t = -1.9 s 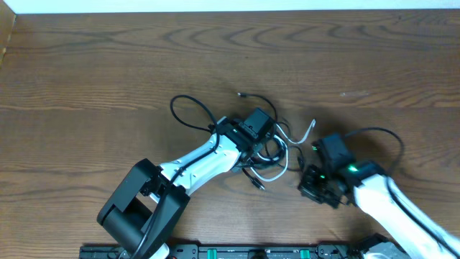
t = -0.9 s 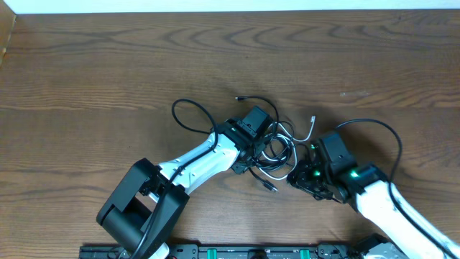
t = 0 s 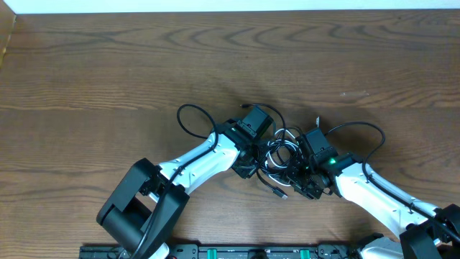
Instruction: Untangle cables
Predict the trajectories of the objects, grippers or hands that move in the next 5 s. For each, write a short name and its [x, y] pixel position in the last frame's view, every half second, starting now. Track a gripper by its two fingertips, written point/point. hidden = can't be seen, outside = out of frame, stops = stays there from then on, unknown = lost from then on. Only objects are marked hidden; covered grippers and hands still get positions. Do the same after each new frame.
black cable: [279, 153] [279, 153] [278, 153] [277, 153] [278, 153] [280, 153] [280, 153] [279, 154] [278, 155] [287, 172] [299, 194]
white cable: [286, 153] [287, 152] [285, 152] [285, 152] [286, 154] [287, 153] [287, 153] [286, 154] [285, 156] [293, 171] [303, 190]
robot's right gripper: [281, 178]/[294, 188] [288, 183]/[301, 195] [290, 185]/[301, 197] [286, 186]/[287, 187] [297, 200]/[297, 200] [302, 196]/[313, 205] [288, 182]/[300, 196] [284, 184]/[295, 197] [287, 187]/[293, 196] [289, 193]/[289, 193] [330, 222]/[330, 222]

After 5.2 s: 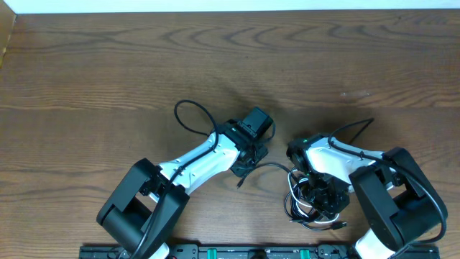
black cable: [303, 202] [279, 176] [278, 161] [278, 161] [278, 161] [278, 161] [278, 161] [278, 161] [277, 144] [278, 126] [278, 136]
white cable: [308, 198] [276, 164] [272, 153] [272, 153] [272, 153] [270, 153] [267, 153] [267, 153] [272, 139] [280, 126] [278, 137]
robot's left gripper: [246, 167]/[259, 156] [219, 154]/[245, 139] [221, 143]/[250, 136] [239, 152]/[270, 159] [190, 141]/[221, 136] [191, 134]/[225, 125] [186, 125]/[223, 114] [185, 126]/[222, 115] [184, 128]/[221, 117] [198, 129]/[237, 124] [228, 132]/[264, 143]
robot's right gripper: [329, 217]/[329, 217] [288, 143]/[288, 143] [282, 121]/[282, 121] [326, 127]/[332, 129] [336, 134]/[344, 137] [296, 158]/[311, 164] [277, 171]/[288, 179] [278, 166]/[279, 167] [282, 136]/[282, 136] [284, 127]/[284, 127] [284, 125]/[284, 125]

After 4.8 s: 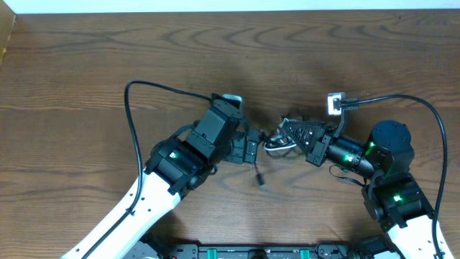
black cable: [279, 137] [278, 135] [282, 135] [286, 144] [289, 152] [281, 151] [286, 172] [279, 172] [271, 168] [265, 164] [262, 161]
white cable: [279, 138] [278, 136] [283, 135] [287, 140] [290, 143] [275, 148] [271, 168] [260, 158] [252, 148] [249, 141] [247, 137]
robot's left gripper: [220, 130]/[257, 139] [234, 143]/[268, 137] [250, 153]/[279, 134] [263, 142]/[296, 142] [286, 141]/[288, 141] [257, 140]/[259, 140] [233, 131]/[235, 131] [228, 103]/[229, 103] [209, 90]/[210, 90] [214, 88]/[216, 89] [213, 99]/[215, 99]
robot's right gripper: [284, 126]/[284, 126] [284, 125]/[284, 125] [285, 125]/[285, 125] [284, 126]/[284, 126] [292, 123]/[292, 123] [338, 103]/[338, 103] [365, 97]/[365, 97] [343, 128]/[345, 129] [306, 159]/[318, 158] [292, 148]/[308, 148] [278, 148]/[295, 149]

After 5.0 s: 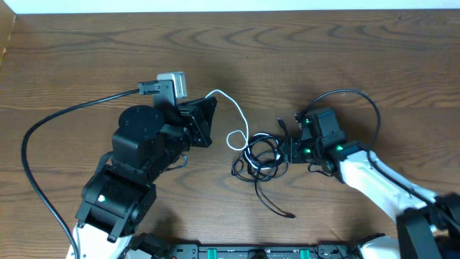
black cable: [262, 161] [270, 154] [289, 142] [307, 137] [290, 152] [285, 154] [286, 155] [290, 156] [308, 162] [305, 151] [285, 150]
white cable: [247, 137] [252, 135] [268, 126] [287, 122] [276, 138] [271, 140] [273, 141] [272, 141] [289, 143] [289, 132] [263, 145]
robot's left gripper: [213, 99]/[215, 99] [214, 101]/[217, 101] [197, 113]/[198, 113] [177, 116]/[217, 114] [207, 125]/[241, 138] [219, 139]/[252, 141] [255, 159]/[258, 159] [219, 155]/[221, 155] [178, 135]/[180, 135] [161, 131]/[174, 126] [201, 133]/[216, 135]
robot's right gripper: [278, 148]/[295, 149] [281, 152]/[281, 152] [316, 122]/[316, 122] [335, 124]/[335, 124] [312, 144]/[312, 144] [305, 147]/[305, 147] [307, 145]/[307, 145] [311, 143]/[311, 143] [323, 149]/[323, 149] [336, 144]/[336, 144] [303, 132]/[303, 132]

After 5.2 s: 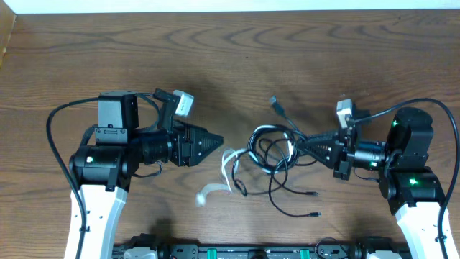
black cable: [276, 156] [273, 168] [270, 179] [277, 162] [298, 154] [314, 152] [294, 145] [268, 145] [264, 160] [265, 170] [267, 171]
white cable: [249, 158] [247, 171] [244, 184] [250, 169] [266, 161] [294, 155] [287, 150] [264, 148] [263, 153] [266, 162] [269, 170]
robot's left gripper: [208, 132]/[222, 140] [235, 142]/[247, 160] [252, 155]/[253, 156] [235, 140]/[236, 141] [228, 135]/[229, 136] [224, 132]/[225, 133] [216, 129]/[232, 139] [226, 133]/[246, 148] [238, 132]/[254, 149] [248, 121]/[261, 137] [248, 116]/[260, 127]
robot's right gripper: [299, 144]/[299, 144] [292, 160]/[292, 160] [286, 163]/[286, 163] [298, 144]/[298, 144] [320, 143]/[320, 143] [354, 150]/[358, 152] [310, 128]/[310, 128] [285, 138]/[285, 138] [286, 158]/[286, 158] [277, 172]/[277, 172] [274, 176]/[274, 176]

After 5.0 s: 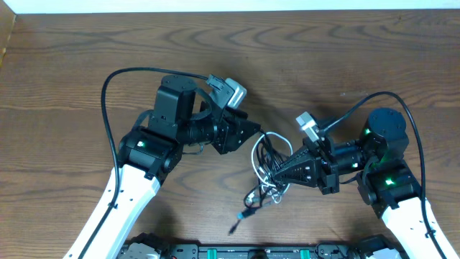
black cable: [267, 171] [272, 193] [260, 162] [260, 168] [253, 176] [247, 175] [244, 159] [256, 126] [259, 119] [260, 126] [267, 121]
white cable: [269, 170] [269, 184] [266, 170] [265, 175] [257, 181] [249, 176] [247, 158] [263, 147] [260, 144] [262, 144] [267, 142]
robot's left gripper: [248, 116]/[260, 127] [244, 122]/[261, 143] [236, 119]/[255, 141] [242, 112]/[260, 136] [253, 119]/[254, 121] [224, 101]/[245, 114] [184, 128]/[209, 117] [206, 129]/[234, 133] [230, 115]/[265, 128] [247, 111]/[263, 116] [253, 114]/[254, 114]
robot's right gripper: [274, 176]/[274, 176] [272, 170]/[272, 170] [264, 150]/[264, 150] [257, 157]/[257, 157] [252, 178]/[252, 178] [256, 184]/[256, 184] [250, 152]/[250, 152] [258, 98]/[258, 98] [260, 88]/[260, 88] [266, 87]/[266, 87] [289, 80]/[289, 80]

